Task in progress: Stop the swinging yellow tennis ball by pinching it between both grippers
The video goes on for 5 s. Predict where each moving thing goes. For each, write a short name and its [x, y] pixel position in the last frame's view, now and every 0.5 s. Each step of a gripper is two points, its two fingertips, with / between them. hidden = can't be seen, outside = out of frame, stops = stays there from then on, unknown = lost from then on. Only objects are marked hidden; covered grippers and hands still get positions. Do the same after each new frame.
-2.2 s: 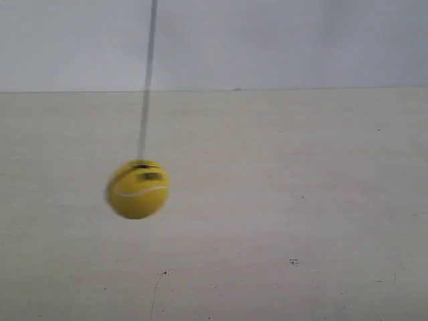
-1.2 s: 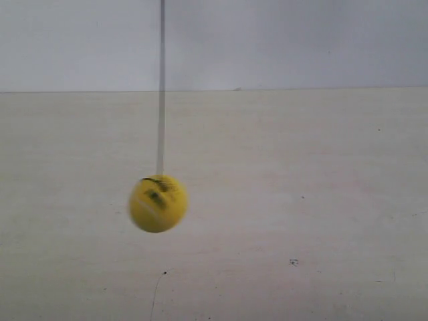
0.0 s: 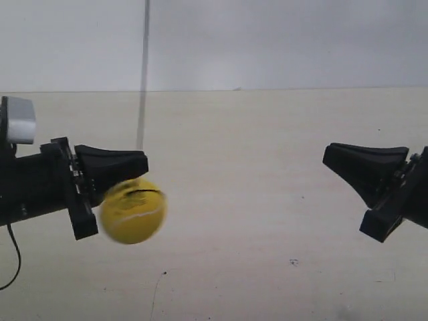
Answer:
yellow tennis ball: [133, 211] [254, 184] [204, 195] [203, 211] [219, 232] [216, 251] [219, 215] [225, 205] [224, 199] [223, 200] [223, 203]
robot's left gripper: [150, 161]/[151, 163] [164, 179]/[165, 181] [176, 193]/[177, 196] [177, 194]/[178, 197] [181, 198]/[182, 200] [198, 210]/[198, 213] [196, 200]/[196, 203] [198, 212]/[198, 216] stops
robot's right gripper: [323, 153]/[323, 153] [278, 178]/[278, 178] [269, 191]/[269, 191] [265, 205]/[265, 205] [265, 205]/[265, 205] [265, 205]/[265, 205] [264, 206]/[264, 206] [264, 207]/[264, 207] [238, 220]/[238, 220] [242, 205]/[242, 205] [244, 203]/[244, 203]

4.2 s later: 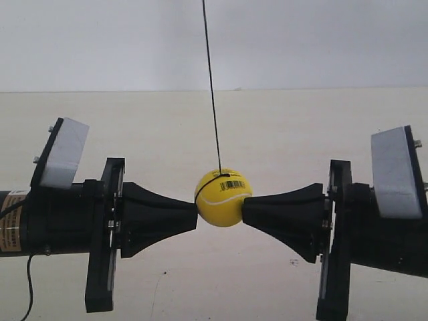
yellow tennis ball: [223, 197] [223, 201] [223, 205] [223, 209] [223, 212] [223, 214] [223, 215] [223, 215] [216, 226] [217, 228] [220, 228]
robot's left gripper: [198, 214]/[198, 217] [198, 214]/[198, 217] [198, 213]/[198, 217] [198, 213]/[198, 217] [198, 213]/[198, 217] [198, 213]/[198, 217] [198, 213]/[198, 217] [198, 213]/[198, 217] [193, 198]/[193, 202] [138, 154]/[140, 156] [39, 113]/[41, 114]
robot's right gripper: [241, 208]/[241, 208] [242, 205]/[242, 205] [245, 203]/[245, 203] [248, 199]/[248, 199] [247, 202]/[247, 202] [246, 209]/[246, 209] [246, 209]/[246, 209] [246, 209]/[246, 209] [248, 204]/[248, 204] [291, 171]/[291, 171] [357, 133]/[357, 133]

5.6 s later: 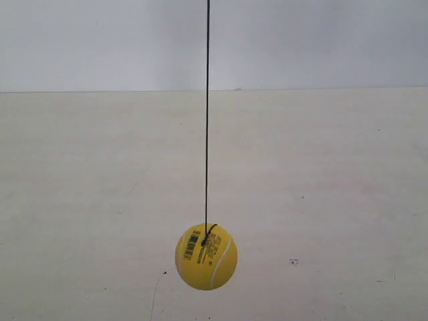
yellow tennis ball: [206, 257] [227, 219] [204, 259] [225, 222] [205, 257] [209, 254] [212, 251] [215, 249] [211, 244] [218, 257] [217, 245]

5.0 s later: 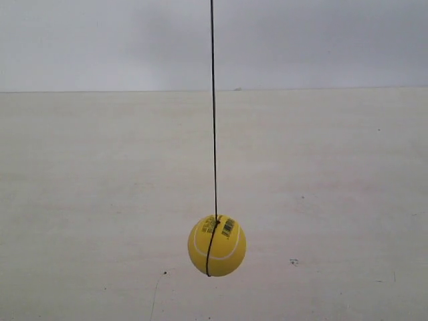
yellow tennis ball: [217, 245] [211, 260] [220, 248] [215, 252] [197, 262] [213, 255] [203, 245] [219, 254] [209, 254] [217, 259] [217, 266]

